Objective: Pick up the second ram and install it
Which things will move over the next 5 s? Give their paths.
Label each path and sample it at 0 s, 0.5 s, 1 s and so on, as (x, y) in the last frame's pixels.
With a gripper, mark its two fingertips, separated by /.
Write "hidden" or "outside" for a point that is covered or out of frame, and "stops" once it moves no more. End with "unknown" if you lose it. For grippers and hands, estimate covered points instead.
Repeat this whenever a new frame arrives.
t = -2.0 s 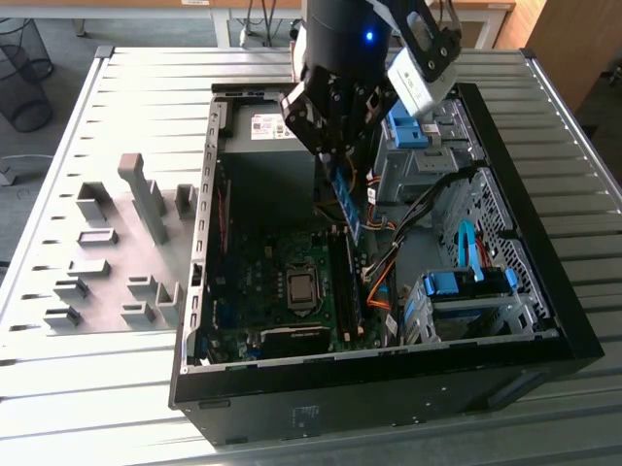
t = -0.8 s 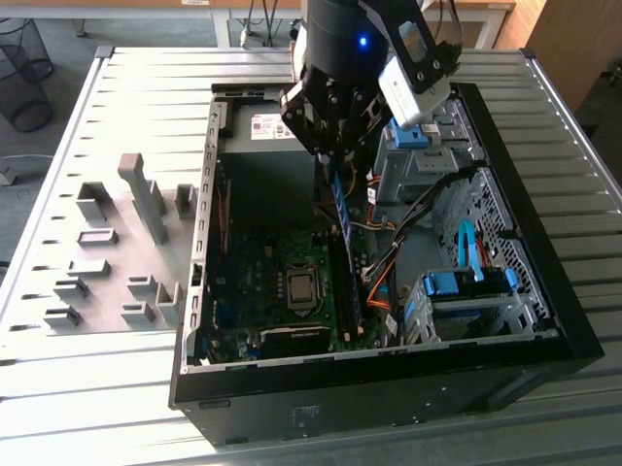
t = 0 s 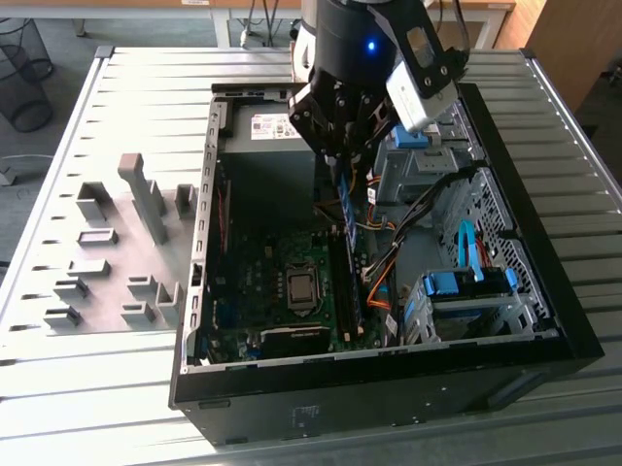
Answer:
blue RAM stick: (348, 212) (346, 215) (345, 219) (346, 224) (347, 229) (347, 233) (347, 236) (346, 239) (346, 242) (346, 246) (346, 248)
robot gripper: (337, 185)/(348, 184) (336, 189)/(347, 188) (335, 194)/(346, 193) (336, 199)/(347, 198) (338, 205)/(349, 204) (338, 210)/(349, 209) (338, 213)/(349, 212) (338, 217)/(348, 216) (337, 221)/(348, 220) (337, 224)/(348, 223) (337, 226)/(348, 225)

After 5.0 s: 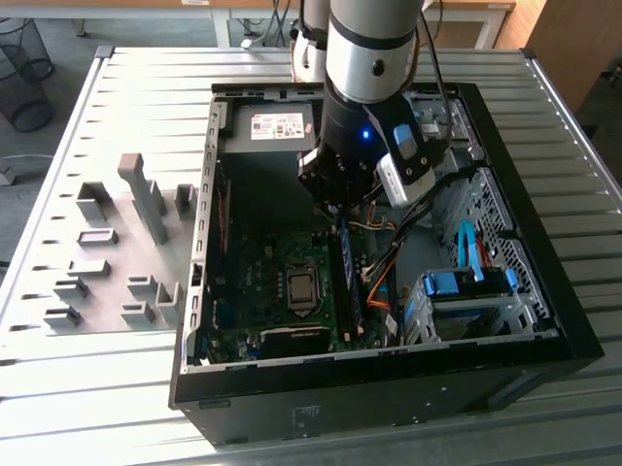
blue RAM stick: (346, 248) (347, 252) (347, 256) (347, 260) (347, 262) (347, 264) (346, 267) (345, 269) stops
robot gripper: (337, 226)/(348, 225) (339, 230)/(349, 229) (339, 235)/(349, 234) (338, 240)/(348, 239) (338, 241)/(348, 240) (338, 243)/(348, 242) (337, 247)/(347, 246) (337, 250)/(347, 249) (336, 252)/(346, 251) stops

